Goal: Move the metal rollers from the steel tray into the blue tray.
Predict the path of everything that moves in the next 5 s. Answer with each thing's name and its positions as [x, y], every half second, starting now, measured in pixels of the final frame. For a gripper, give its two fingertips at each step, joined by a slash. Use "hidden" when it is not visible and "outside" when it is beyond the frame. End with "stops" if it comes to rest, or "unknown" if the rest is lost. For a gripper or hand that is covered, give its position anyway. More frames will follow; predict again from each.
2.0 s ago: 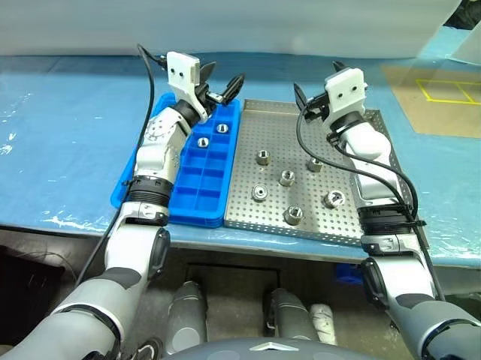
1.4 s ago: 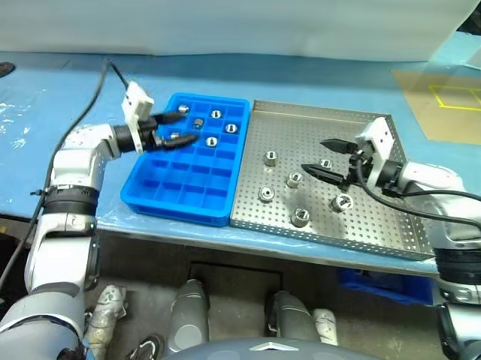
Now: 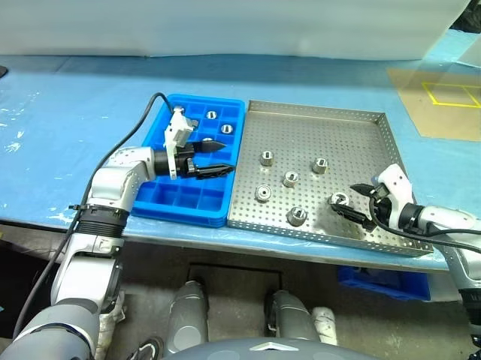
metal roller: [338, 200] [334, 197] [333, 198] [331, 199] [323, 185] [264, 157] [238, 150] [216, 148] [225, 160] [228, 163] [217, 164]
metal roller: [320, 166] [316, 165] [316, 166] [315, 166] [311, 165] hidden hidden [329, 170] [327, 170] hidden [315, 166]
left gripper: [226, 146]/[235, 168] [226, 155]/[232, 178] [236, 159]/[241, 184] [243, 162]/[247, 188] [238, 147]/[240, 173] [215, 150]/[213, 178] [192, 152]/[196, 184] [182, 154]/[191, 184] [189, 155]/[200, 185] [207, 150]/[212, 180] [248, 151]/[244, 181]
right gripper: [349, 187]/[330, 205] [343, 190]/[324, 206] [337, 191]/[319, 206] [334, 193]/[321, 205] [326, 178]/[314, 191] [267, 150]/[254, 166] [241, 144]/[231, 159] [219, 142]/[208, 157] [228, 144]/[216, 164] [247, 120]/[233, 145] [306, 162]/[289, 183]

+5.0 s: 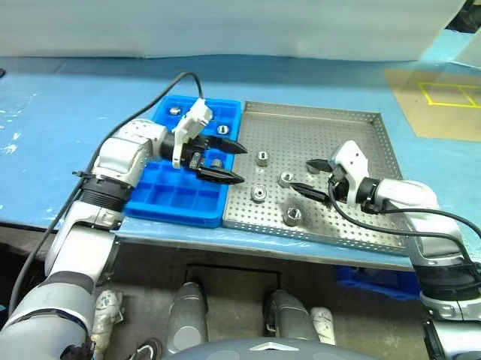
metal roller: [217, 164] [214, 164] [215, 164] [215, 164] [215, 164] [213, 165] [223, 163] [230, 162] [231, 162] [231, 162] [226, 163]
metal roller: [315, 166] [311, 164] [312, 165] [312, 165] [313, 164] [291, 147] [247, 158] [226, 184] [218, 199] [216, 201] [211, 203]
metal roller: [292, 217] [290, 215] [291, 215] [291, 215] [291, 215] [288, 216] [298, 219] [302, 222] [303, 223] [304, 221] [300, 219]
metal roller: [259, 193] [256, 193] [257, 193] [257, 193] [257, 193] [255, 194] [265, 195] hidden hidden [271, 195] [267, 195]
left gripper: [248, 151]/[244, 181] [252, 153]/[247, 181] [250, 155]/[246, 183] [247, 157]/[243, 185] [244, 158]/[241, 187] [225, 158]/[221, 189] [176, 172]/[181, 201] [164, 170]/[171, 200] [172, 165]/[179, 195] [191, 150]/[199, 177] [216, 144]/[220, 170]
right gripper: [306, 162]/[289, 183] [309, 152]/[288, 166] [306, 149]/[286, 159] [310, 153]/[291, 161] [313, 157]/[297, 164] [286, 138]/[273, 149] [235, 150]/[228, 165] [216, 177]/[209, 192] [215, 180]/[207, 202] [246, 150]/[233, 171] [273, 144]/[255, 162]

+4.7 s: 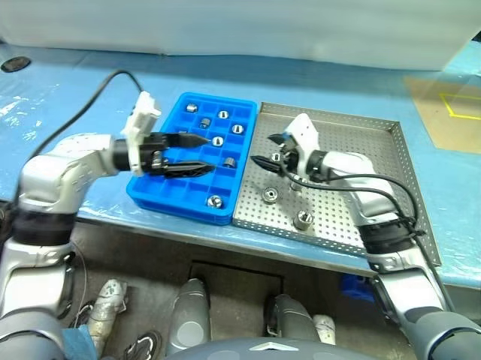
metal roller: [229, 162] [224, 163] [218, 164] [218, 164] [219, 164] [219, 164] [220, 164] hidden hidden hidden hidden
metal roller: [214, 202] [209, 203] [204, 205] [204, 205] [204, 205] [205, 205] [207, 204] [211, 202] [213, 202] [215, 201] [217, 200]
metal roller: [298, 183] [292, 181] [287, 180] [287, 178] [288, 178] [257, 160] [220, 144] [195, 153] [202, 164] [202, 167] [203, 171]
metal roller: [304, 220] [298, 218] [292, 217] [292, 217] [292, 217] [294, 217] [295, 218] hidden hidden hidden hidden
metal roller: [270, 195] [264, 194] [259, 194] [259, 193] [259, 193] [260, 194] [262, 195] [266, 195] stops
left gripper: [210, 140]/[216, 167] [220, 146]/[224, 172] [230, 152]/[231, 177] [230, 156]/[232, 182] [229, 155]/[232, 180] [206, 146]/[210, 172] [173, 146]/[180, 172] [139, 176]/[151, 201] [149, 170]/[161, 196] [157, 162]/[168, 188] [166, 154]/[176, 180]
right gripper: [268, 137]/[250, 157] [276, 148]/[258, 165] [284, 159]/[266, 173] [287, 169]/[269, 182] [288, 172]/[273, 181] [255, 153]/[244, 165] [215, 135]/[207, 150] [189, 146]/[181, 160] [198, 156]/[189, 170] [202, 151]/[192, 168] [206, 145]/[194, 166]

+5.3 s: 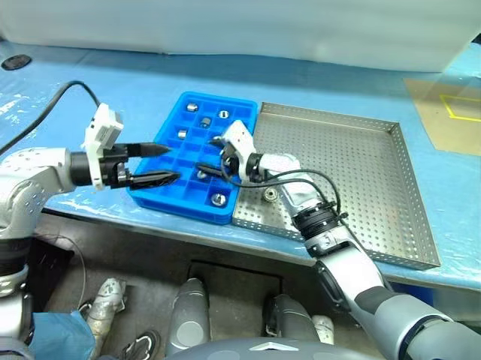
metal roller: hidden [224, 163] [216, 164] hidden hidden hidden hidden [205, 166] [205, 166] hidden [217, 166]
metal roller: [218, 200] [214, 202] [208, 204] [203, 205] hidden hidden hidden hidden hidden [200, 208] [208, 206]
metal roller: [203, 173] [201, 176] hidden hidden hidden [183, 182] [183, 182] [183, 182] [183, 182] hidden [194, 180]
metal roller: hidden [298, 219] [291, 217] [287, 215] [286, 215] [283, 214] [283, 214] [285, 213] [284, 204] [274, 166] [208, 142]
metal roller: [270, 195] [265, 194] [258, 195] [253, 195] hidden hidden hidden hidden hidden [250, 194] [259, 196]
left gripper: [171, 149]/[180, 175] [219, 142]/[224, 166] [260, 161]/[259, 187] [285, 183]/[278, 209] [293, 199]/[285, 227] [296, 198]/[288, 227] [292, 201]/[280, 227] [291, 204]/[283, 224] [290, 196]/[283, 217] [280, 159]/[277, 178] [213, 136]/[214, 153]
right gripper: [208, 142]/[195, 165] [266, 133]/[250, 156] [303, 159]/[287, 187] [322, 173]/[304, 203] [318, 171]/[297, 200] [322, 176]/[300, 203] [326, 178]/[303, 205] [327, 178]/[303, 205] [323, 176]/[300, 203] [308, 166]/[288, 195] [276, 155]/[264, 186]

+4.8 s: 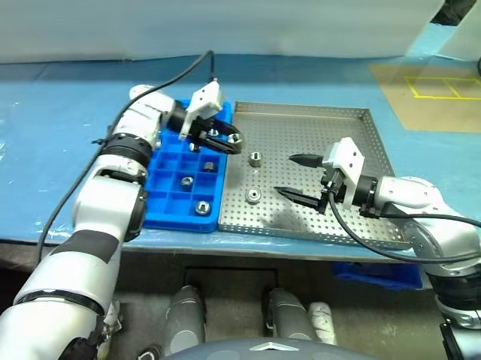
metal roller: [210, 166] [228, 164] [230, 164] [230, 164] [227, 164] [225, 164] [228, 164] [226, 165] [226, 165] [226, 165] hidden
metal roller: [202, 208] [218, 204] [220, 203] [220, 204] [217, 204] [216, 204] [218, 203] [216, 204] [216, 204] [215, 204] [208, 206]
metal roller: [187, 182] [204, 178] [207, 177] [207, 177] [203, 178] [201, 178] [205, 178] [203, 178] [203, 178] [201, 178] [198, 179]
metal roller: [235, 140] [168, 144] [173, 147] [181, 150] [182, 151] [184, 154] [189, 155] [187, 155] [187, 155] [187, 155] hidden
metal roller: [253, 195] [268, 197] [270, 198] [270, 198] [267, 197] [265, 197] [268, 197] [267, 196] [267, 196] [266, 196] [259, 195]
left gripper: [242, 135]/[239, 152] [171, 137]/[177, 153] [174, 141]/[181, 155] [181, 144]/[189, 157] [184, 145]/[190, 158] [181, 144]/[190, 161] [196, 144]/[204, 164] [228, 131]/[234, 153] [238, 140]/[243, 162] [254, 150]/[257, 173] [271, 166]/[269, 190]
right gripper: [289, 157]/[274, 187] [258, 151]/[250, 183] [256, 155]/[247, 187] [257, 157]/[248, 189] [259, 158]/[250, 189] [259, 157]/[250, 189] [260, 155]/[250, 187] [266, 149]/[255, 180] [273, 150]/[262, 180] [285, 156]/[271, 185] [305, 172]/[287, 197]

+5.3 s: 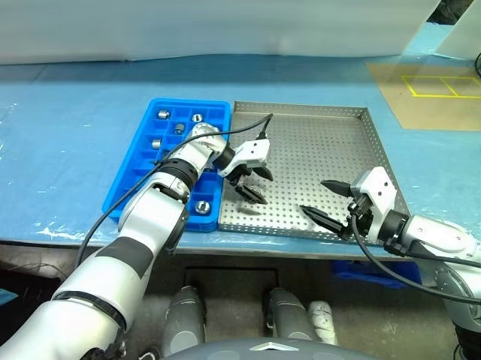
metal roller: [208, 166] hidden hidden hidden hidden [214, 166] [227, 165] stops
metal roller: [202, 207] [201, 207] [199, 208] [200, 208] [203, 207] [206, 207] [217, 204] stops
metal roller: hidden hidden hidden hidden hidden [192, 180] [204, 178] stops
metal roller: [254, 193] [253, 194] [251, 194] [253, 187] [257, 175] [249, 166] [192, 164] [171, 174] [165, 182] [169, 189] [171, 192]
left gripper: [273, 180]/[267, 203] [263, 184]/[255, 206] [257, 188]/[247, 207] [258, 180]/[249, 200] [261, 167]/[256, 186] [252, 156]/[251, 175] [195, 157]/[196, 174] [174, 166]/[177, 183] [167, 175]/[171, 191] [173, 174]/[176, 193] [178, 165]/[182, 191]
right gripper: [320, 182]/[299, 205] [319, 181]/[298, 205] [317, 180]/[296, 203] [311, 175]/[290, 199] [304, 169]/[285, 194] [291, 161]/[275, 188] [256, 146]/[246, 177] [241, 144]/[232, 174] [235, 145]/[226, 175] [238, 146]/[229, 175] [239, 146]/[231, 175]

